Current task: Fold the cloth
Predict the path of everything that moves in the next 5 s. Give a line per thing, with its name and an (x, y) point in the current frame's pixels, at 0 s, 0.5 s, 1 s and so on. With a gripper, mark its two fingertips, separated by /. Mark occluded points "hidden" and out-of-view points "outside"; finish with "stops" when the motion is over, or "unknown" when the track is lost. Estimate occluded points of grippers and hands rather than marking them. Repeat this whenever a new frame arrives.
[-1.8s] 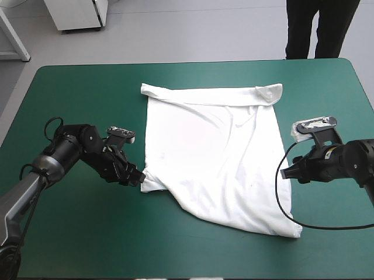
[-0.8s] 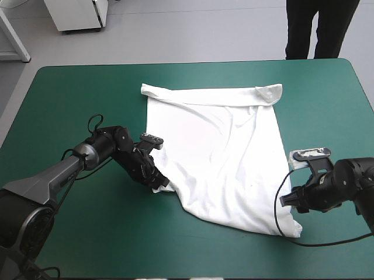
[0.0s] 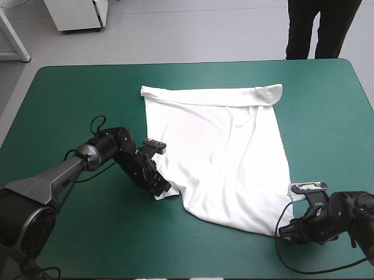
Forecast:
white T-shirt: (220, 154) (219, 154) (219, 151) (217, 147) (205, 176) (216, 173) (216, 159) (214, 155) (214, 158) stops
left gripper: (158, 195)/(162, 190) (157, 198)/(159, 195) (151, 187)/(154, 184) (139, 144)/(140, 141) outside (82, 71)/(82, 65) (124, 87)/(125, 84) (137, 99)/(139, 93) (129, 106)/(132, 96) (121, 114)/(125, 100) (115, 160)/(120, 146)
right gripper: (293, 240)/(290, 222) (287, 236)/(285, 226) (285, 212)/(284, 208) (299, 152)/(299, 147) outside (346, 46)/(348, 38) (294, 59)/(294, 55) (277, 77)/(277, 70) (287, 95)/(287, 84) (296, 113)/(296, 98) (297, 165)/(293, 147)

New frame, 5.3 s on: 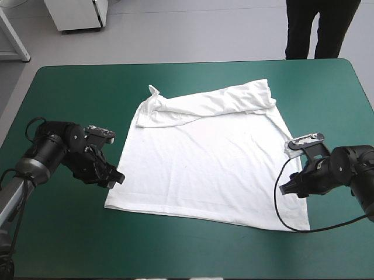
white T-shirt: (213, 160) (213, 160) (213, 160) (213, 159) (213, 158) (209, 140) (186, 122) (181, 100) (197, 66) (200, 65) (198, 76)
left gripper: (111, 188)/(116, 173) (116, 198)/(120, 186) (119, 200)/(122, 193) (120, 196)/(123, 192) (121, 188)/(123, 185) (114, 145)/(115, 141) (67, 70)/(66, 64) outside outside outside (125, 51)/(126, 47)
right gripper: (298, 195)/(290, 176) (298, 203)/(290, 185) (299, 223)/(292, 206) (297, 226)/(292, 214) (293, 219)/(290, 213) (297, 160)/(296, 157) (329, 58)/(331, 52) outside outside outside (273, 56)/(272, 52)

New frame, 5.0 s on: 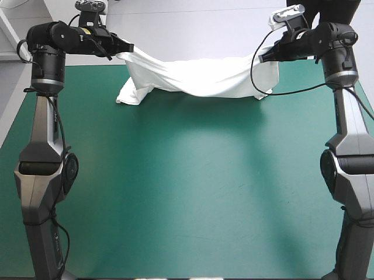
white T-shirt: (198, 76) (197, 89) (197, 118) (201, 146) (200, 160) (199, 166) stops
left gripper: (125, 51)/(126, 47) (122, 97)/(123, 94) (116, 159)/(118, 156) (109, 206)/(110, 203) (103, 240)/(104, 236) (102, 247)/(104, 243) (99, 243)/(102, 230) (100, 178)/(104, 163) (108, 157)/(112, 144) (118, 152)/(121, 144) (126, 148)/(129, 143)
right gripper: (273, 56)/(272, 52) (275, 91)/(274, 87) (288, 146)/(287, 142) (302, 205)/(301, 201) (305, 233)/(305, 229) (306, 245)/(305, 241) (304, 241)/(300, 228) (293, 185)/(287, 168) (282, 160)/(277, 146) (272, 149)/(268, 137) (264, 140)/(262, 131)

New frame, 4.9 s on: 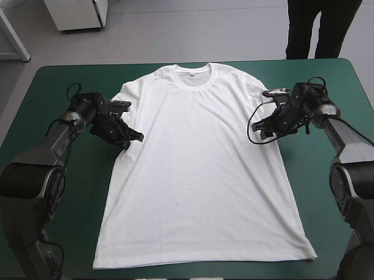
white T-shirt: (199, 168) (200, 168) (200, 168) (201, 151) (194, 103) (195, 66) (202, 54) (210, 80) (207, 106) (207, 122) (207, 138)
left gripper: (126, 149)/(129, 143) (126, 145)/(128, 141) (126, 141)/(128, 138) (100, 111)/(101, 107) (69, 60)/(70, 55) (74, 23)/(75, 17) (98, 15)/(99, 12) (115, 63)/(116, 60) (116, 98)/(118, 95) (111, 140)/(112, 137) (112, 166)/(113, 163)
right gripper: (264, 139)/(261, 130) (267, 140)/(265, 134) (270, 142)/(269, 138) (295, 100)/(295, 97) (312, 49)/(311, 44) (309, 21)/(309, 17) (301, 18)/(301, 14) (300, 57)/(299, 53) (292, 108)/(291, 105) (296, 140)/(295, 137) (294, 168)/(293, 165)

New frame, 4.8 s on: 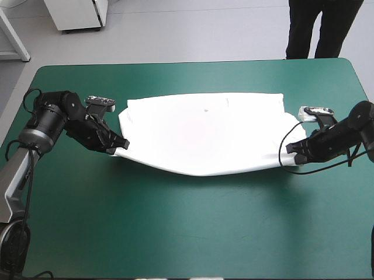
white T-shirt: (207, 133) (206, 144) stops
left gripper: (112, 154)/(114, 151) (110, 180)/(112, 176) (96, 144)/(99, 132) (99, 137)/(102, 127) (102, 130)/(105, 122) (105, 124)/(108, 117) (106, 123)/(109, 117) (107, 123)/(109, 116) (106, 123)/(109, 116) (93, 125)/(97, 118) (87, 141)/(91, 130)
right gripper: (296, 163)/(295, 159) (292, 173)/(291, 170) (303, 153)/(301, 142) (300, 149)/(299, 141) (297, 146)/(296, 140) (294, 142)/(293, 138) (278, 145)/(276, 142) (261, 149)/(259, 145) (251, 151)/(249, 146) (260, 135)/(258, 127) (275, 138)/(272, 126)

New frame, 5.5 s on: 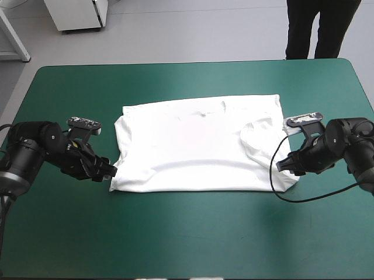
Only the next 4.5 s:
white T-shirt: (204, 145) (204, 145) (204, 145) (204, 145) (204, 145) (202, 146) (202, 149) (200, 146) (198, 146) (196, 146)
left gripper: (106, 179)/(109, 161) (125, 187)/(125, 169) (121, 188)/(123, 181) (119, 188)/(120, 185) (118, 188)/(120, 185) (114, 184)/(116, 180) (104, 167)/(106, 163) (105, 154)/(107, 151) (111, 150)/(112, 147) (110, 148)/(112, 145)
right gripper: (295, 175)/(289, 157) (296, 176)/(289, 158) (296, 183)/(290, 164) (290, 190)/(286, 176) (285, 187)/(283, 181) (285, 174)/(283, 170) (294, 156)/(293, 152) (286, 127)/(285, 124) (277, 121)/(276, 118) (275, 126)/(273, 122)

